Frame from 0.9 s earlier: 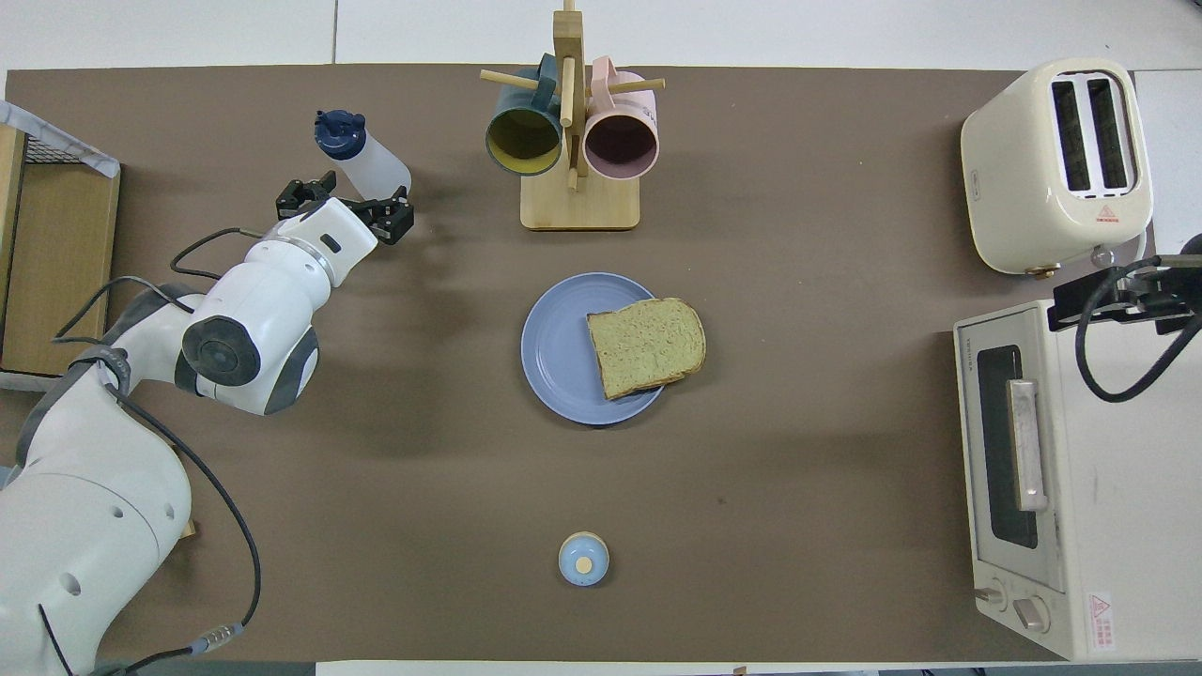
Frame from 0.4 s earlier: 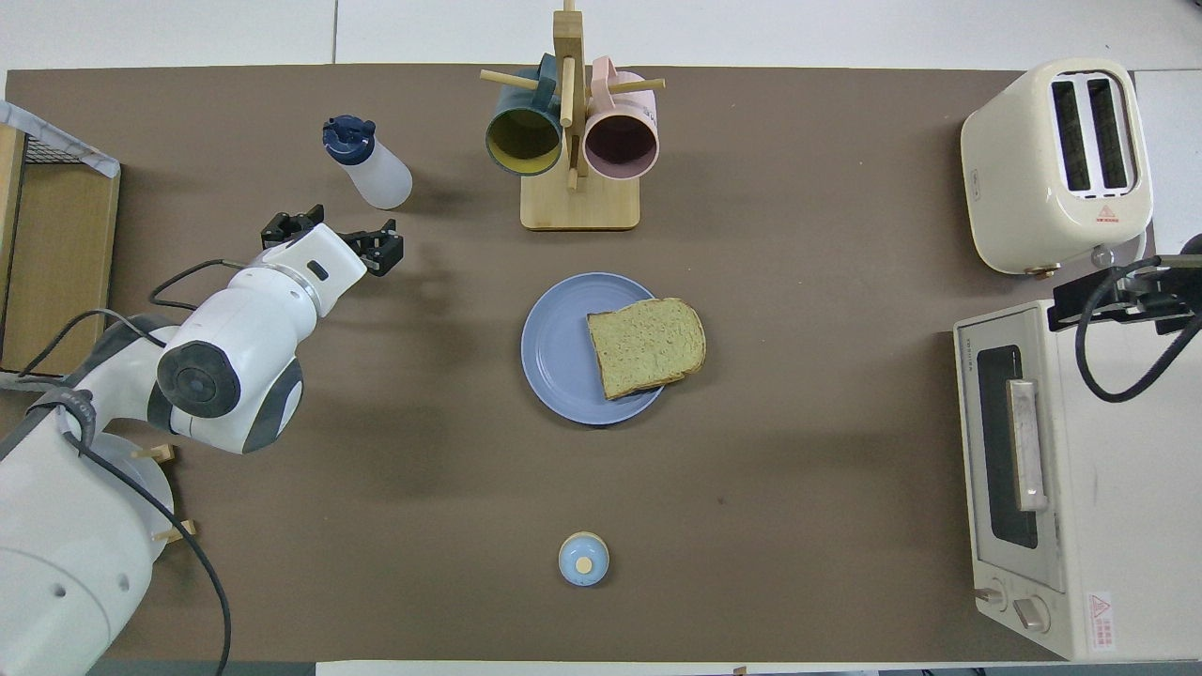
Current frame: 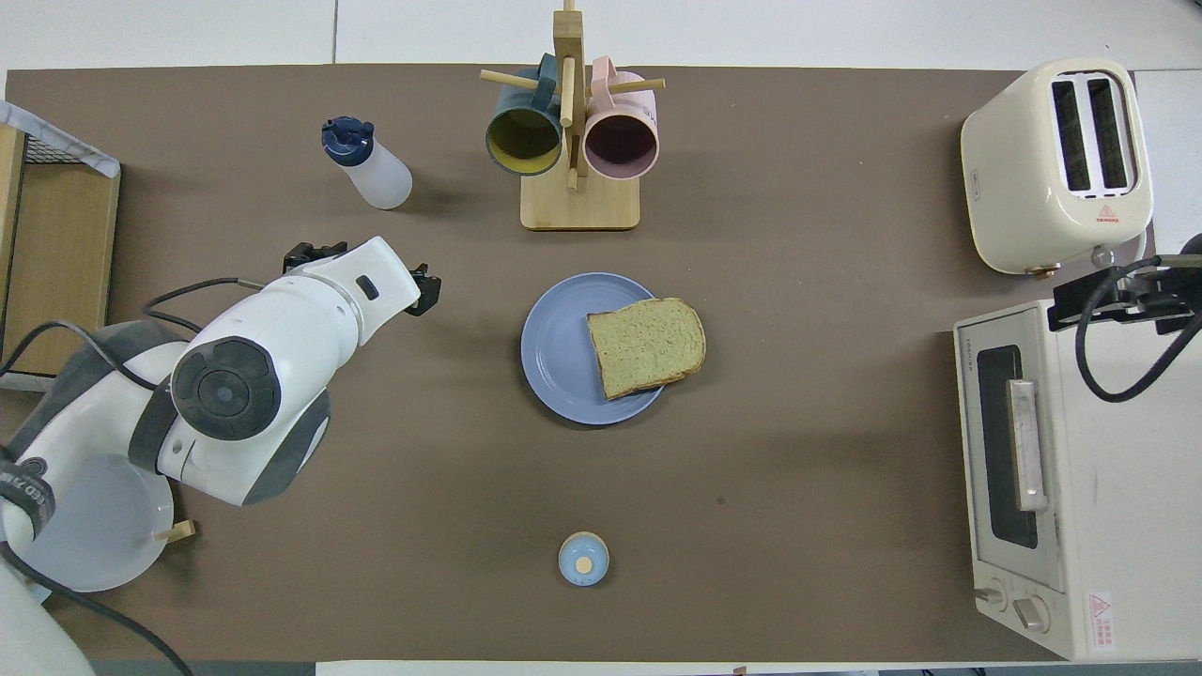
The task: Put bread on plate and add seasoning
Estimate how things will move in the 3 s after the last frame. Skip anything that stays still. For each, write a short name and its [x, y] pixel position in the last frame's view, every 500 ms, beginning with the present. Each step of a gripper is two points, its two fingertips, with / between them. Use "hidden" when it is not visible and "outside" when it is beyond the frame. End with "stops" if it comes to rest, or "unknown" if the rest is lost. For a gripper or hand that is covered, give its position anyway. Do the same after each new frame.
robot's left gripper: [419, 268]/[344, 249] [372, 268]/[283, 252] [150, 296]/[50, 267] [78, 307]/outside [86, 291]/outside [105, 302]/[3, 315] [98, 293]/outside

